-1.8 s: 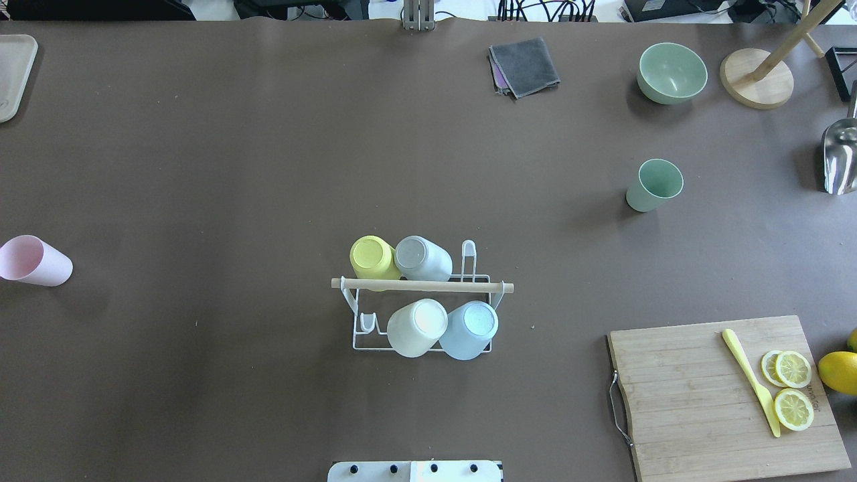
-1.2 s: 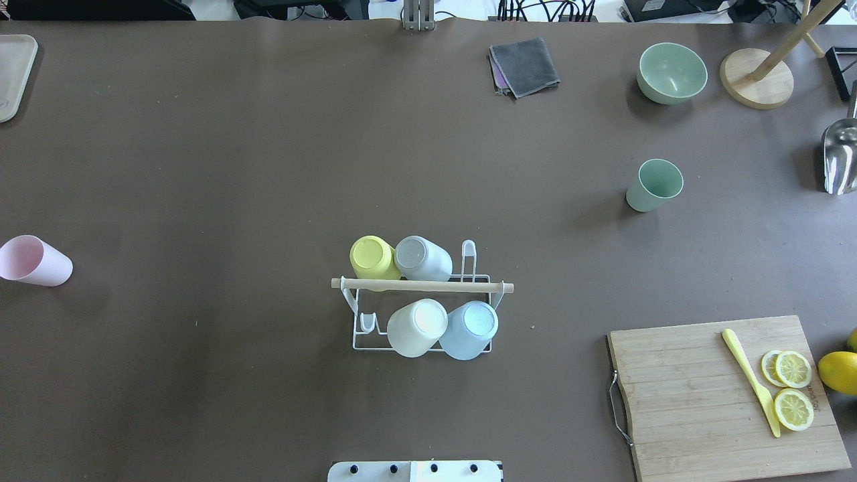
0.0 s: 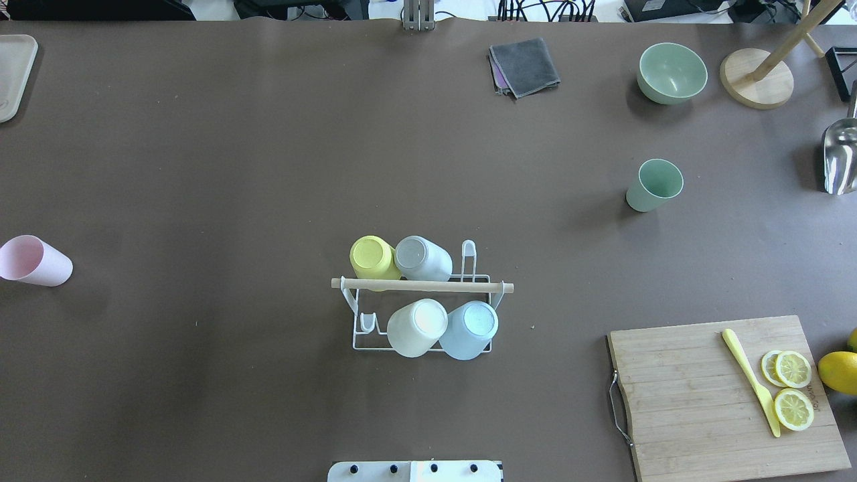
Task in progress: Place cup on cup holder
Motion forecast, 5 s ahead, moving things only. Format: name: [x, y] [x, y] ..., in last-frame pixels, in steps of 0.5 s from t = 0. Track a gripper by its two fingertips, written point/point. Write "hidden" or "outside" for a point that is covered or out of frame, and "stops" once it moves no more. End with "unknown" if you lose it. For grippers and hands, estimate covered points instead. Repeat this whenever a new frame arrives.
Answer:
robot's left gripper: outside outside outside outside outside outside outside outside outside outside/[46, 215] [17, 207]/[63, 224]
robot's right gripper: outside outside outside [814, 176]/outside [740, 170]/[784, 155] [683, 168]/[723, 149] [641, 160]/[680, 139] [624, 166]/[663, 143] [627, 172]/[663, 138] [649, 189]/[676, 147] [638, 189]/[651, 144]

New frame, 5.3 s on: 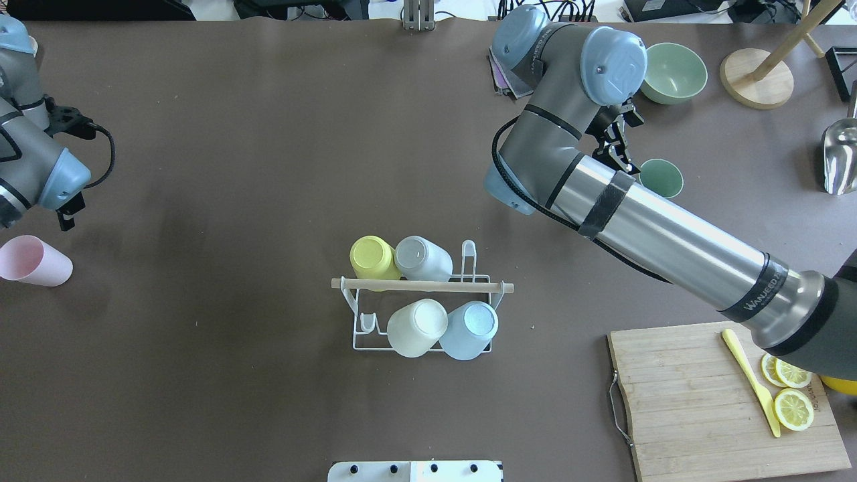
pink cup: [35, 261] [35, 261] [35, 262] [35, 264] [29, 265] [19, 265] [9, 265] [6, 223] [3, 181] [41, 146] [157, 130]
robot's left gripper: [21, 213]/[66, 230] [31, 230]/[74, 245] [35, 252]/[78, 266] [35, 268]/[78, 281] [30, 274]/[70, 288] [34, 280]/[65, 291] [17, 276]/[44, 286] outside/[15, 227] outside/[12, 175] [58, 110]/[85, 129] [184, 116]/[209, 133]
robot's right gripper: [632, 171]/[634, 128] [621, 171]/[613, 130] [636, 179]/[626, 140] [638, 182]/[630, 142] [633, 189]/[631, 148] [629, 196]/[630, 156] [629, 206]/[629, 165] [637, 209]/[636, 168] [645, 215]/[643, 174] [650, 218]/[647, 177] [656, 221]/[651, 179]

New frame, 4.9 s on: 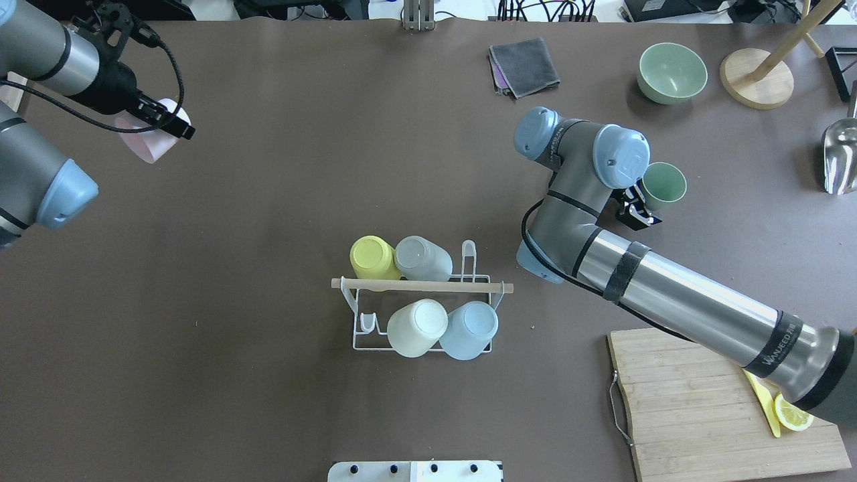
pink cup: [151, 130] [183, 131] [232, 143] [274, 199] [311, 253] [349, 299] [365, 310] stops
green cup: [659, 187] [661, 187] [669, 188] [673, 190] [679, 192] [693, 178] [730, 153] [739, 134] [726, 113] [693, 99] [664, 83]
robot's left gripper: [165, 116]/[191, 134] [217, 107]/[238, 126] [255, 115]/[269, 137] [307, 168]/[323, 197] [342, 243]/[366, 285] [375, 270]/[399, 311] [380, 273]/[405, 313] [382, 276]/[405, 314] [380, 271]/[404, 308] stops
robot's right gripper: [654, 221]/[650, 180] [658, 220]/[653, 178] [667, 222]/[661, 180] [672, 221]/[667, 182] [683, 217]/[679, 186] [700, 193]/[694, 161] [732, 176]/[727, 140] [730, 156]/[729, 118] [713, 145]/[714, 107] [672, 130]/[678, 92] [636, 107]/[650, 69]

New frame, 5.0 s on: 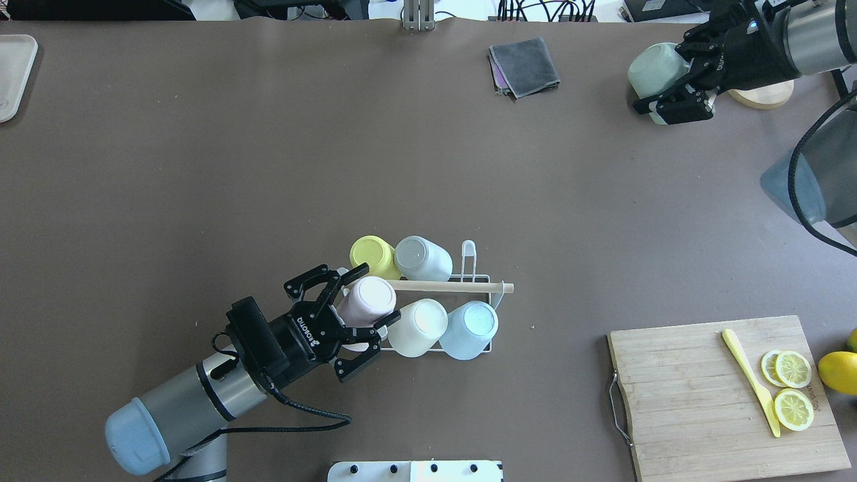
green cup: [662, 82] [631, 93] [547, 132] [499, 153] [479, 195] [471, 217] [469, 226] [468, 235] [466, 242] [471, 266] [473, 266]
robot's left gripper: [372, 269]/[400, 309] [362, 268]/[397, 320] [370, 258]/[404, 314] [348, 233]/[382, 282] [303, 192]/[338, 228] [213, 169]/[246, 194] [125, 193]/[163, 204] [20, 207]/[71, 208] outside outside outside
robot's right gripper: [634, 106]/[648, 69] [603, 103]/[621, 74] [511, 137]/[535, 116] [455, 165]/[484, 145] [434, 208]/[465, 187] [434, 223]/[464, 201] [432, 232]/[462, 208] [433, 241]/[463, 217] [430, 246]/[460, 222] [427, 257]/[467, 225] [427, 259]/[466, 227]

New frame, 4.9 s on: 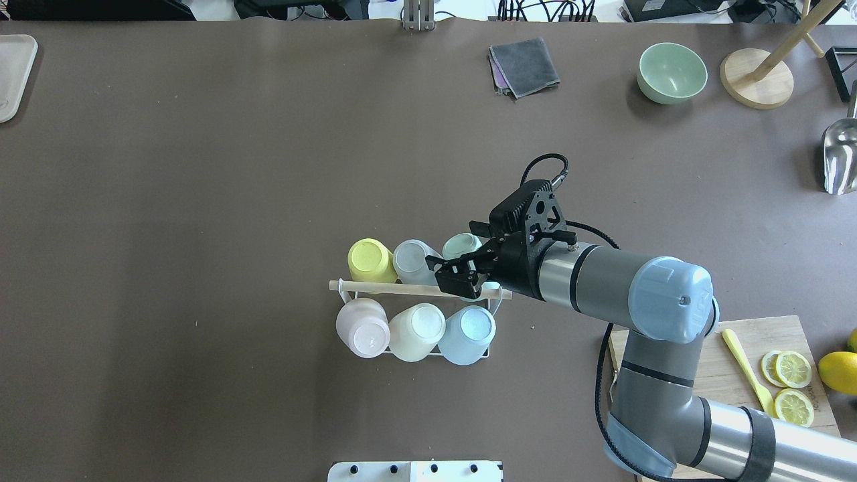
robot's right gripper: [427, 258]/[466, 226] [429, 260]/[469, 227] [462, 244]/[503, 213] [527, 219]/[571, 195] [594, 208]/[641, 185] [678, 180]/[730, 159] [782, 162]/[841, 155] outside outside outside outside

